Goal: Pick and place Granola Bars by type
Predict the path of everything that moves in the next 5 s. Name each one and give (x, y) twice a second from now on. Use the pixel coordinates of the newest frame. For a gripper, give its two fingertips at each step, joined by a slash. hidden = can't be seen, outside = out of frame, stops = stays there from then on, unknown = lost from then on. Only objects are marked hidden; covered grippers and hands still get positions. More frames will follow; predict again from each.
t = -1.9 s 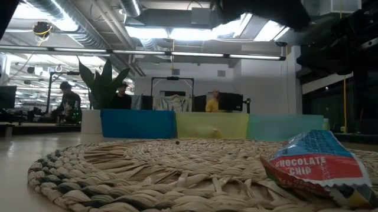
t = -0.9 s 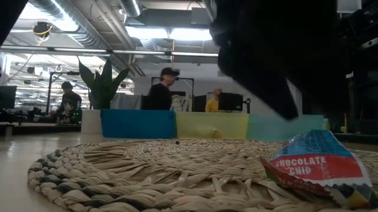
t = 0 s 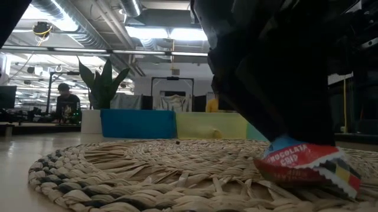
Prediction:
chocolate chip granola bar: (304, 165) (307, 153) (303, 96) (288, 80) (272, 43) hidden (207, 2) (187, 19) (164, 40) (155, 58) (143, 84)
robot's left gripper: (292, 156)/(323, 165) (300, 161)/(315, 164) (309, 102)/(318, 100) (287, 101)/(292, 99) (278, 58)/(282, 54) (251, 6)/(254, 3) outside (187, 26)/(188, 26) (165, 44)/(166, 44) (157, 59)/(158, 59) (149, 87)/(150, 87)

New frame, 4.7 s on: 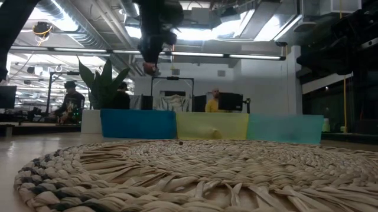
chocolate chip granola bar: (150, 68) (138, 94) (126, 110) hidden hidden hidden hidden hidden hidden hidden hidden
robot's left gripper: (153, 71)/(154, 71) (142, 97)/(143, 97) (131, 115)/(132, 115) (133, 116)/(134, 117) (132, 116)/(135, 117) (143, 86)/(146, 85) (149, 16)/(150, 9) outside outside (99, 48)/(97, 45) (95, 50)/(94, 50)

